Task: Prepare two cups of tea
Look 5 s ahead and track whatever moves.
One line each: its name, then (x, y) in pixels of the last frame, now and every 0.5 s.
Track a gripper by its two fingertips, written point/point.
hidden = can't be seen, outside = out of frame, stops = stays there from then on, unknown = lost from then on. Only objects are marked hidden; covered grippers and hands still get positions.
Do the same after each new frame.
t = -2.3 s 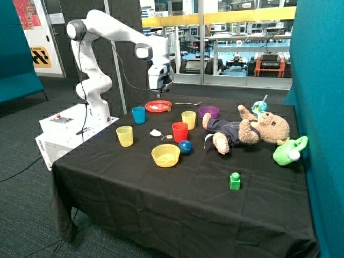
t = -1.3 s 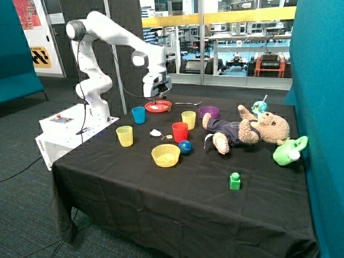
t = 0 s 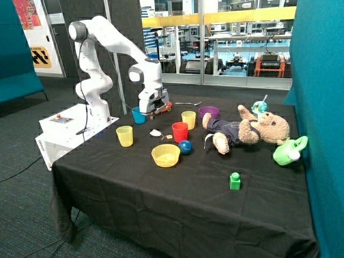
white tea bag with orange tag: (156, 133) (156, 133) (156, 133) (156, 133) (156, 133) (156, 133) (156, 133) (157, 133) (157, 133) (157, 131) (157, 124)
gripper: (153, 119)/(159, 115) (150, 124)/(157, 119) (150, 128)/(156, 123) (150, 132)/(156, 127) (152, 133)/(158, 129) (154, 135)/(159, 131) (157, 134)/(157, 134) (157, 134)/(157, 134) (156, 133)/(156, 133) (155, 132)/(155, 132) (157, 124)/(157, 124)

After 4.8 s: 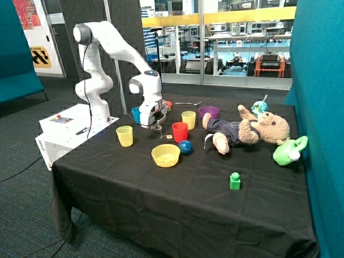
white tea bag with orange tag: (157, 128) (158, 119) (154, 111) (144, 111) (134, 112) (127, 118) (125, 125) (127, 128) (128, 128) (128, 136) (128, 140)
gripper: (156, 128)/(156, 128) (157, 118)/(157, 118) (152, 110)/(152, 110) (142, 109)/(142, 109) (132, 111)/(132, 111) (124, 118)/(124, 118) (124, 126)/(124, 126) (124, 129)/(128, 127) (123, 131)/(131, 125) (123, 131)/(132, 125) (126, 127)/(132, 123)

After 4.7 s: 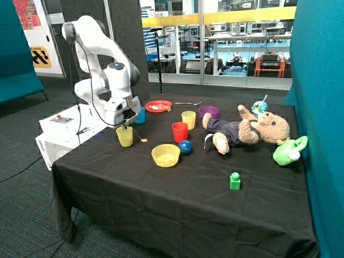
gripper: (123, 131)/(132, 125) (131, 124)/(136, 120) (144, 117)/(147, 114) (154, 112)/(157, 109) (162, 104)/(164, 102) (163, 100)/(166, 97) (161, 99)/(164, 96) (159, 100)/(162, 97) (157, 102)/(160, 99) (155, 103)/(158, 100) (154, 105)/(157, 102)

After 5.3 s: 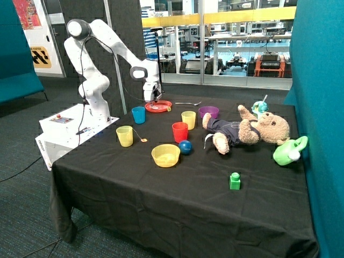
white tea bag with yellow tag: (156, 108) (156, 108) (156, 108) (156, 108) (156, 108) (156, 108) (156, 106) (157, 104) (158, 98) (160, 96) (161, 95)
gripper: (153, 106)/(157, 103) (152, 107)/(156, 104) (152, 109)/(156, 106) (152, 110)/(155, 107) (152, 109)/(154, 108) (153, 109)/(153, 109) (153, 108)/(153, 108) (154, 105)/(154, 105) (155, 100)/(155, 100) (157, 97)/(157, 97) (158, 96)/(158, 96)

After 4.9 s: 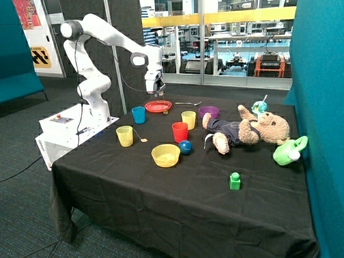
white tea bag with yellow tag: (161, 95) (160, 95) (156, 97) (151, 99) (147, 101) (144, 102) (141, 103) (139, 104) (140, 106) (140, 107) (140, 110)
gripper: (158, 96)/(158, 96) (157, 96)/(157, 96) (153, 98)/(153, 98) (147, 101)/(147, 101) (143, 103)/(143, 103) (140, 104)/(140, 104) (137, 104)/(137, 104) (136, 106)/(136, 106) (136, 108)/(136, 108) (135, 111)/(139, 107) (135, 111)/(140, 107)

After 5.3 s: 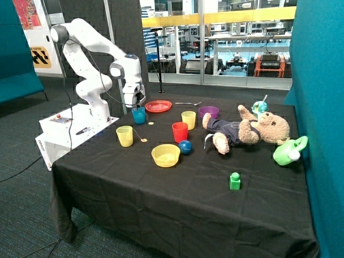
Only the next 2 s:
gripper: (136, 111)/(140, 107) (137, 111)/(141, 107) (138, 107)/(142, 103) (139, 103)/(141, 100) (136, 102)/(139, 98)

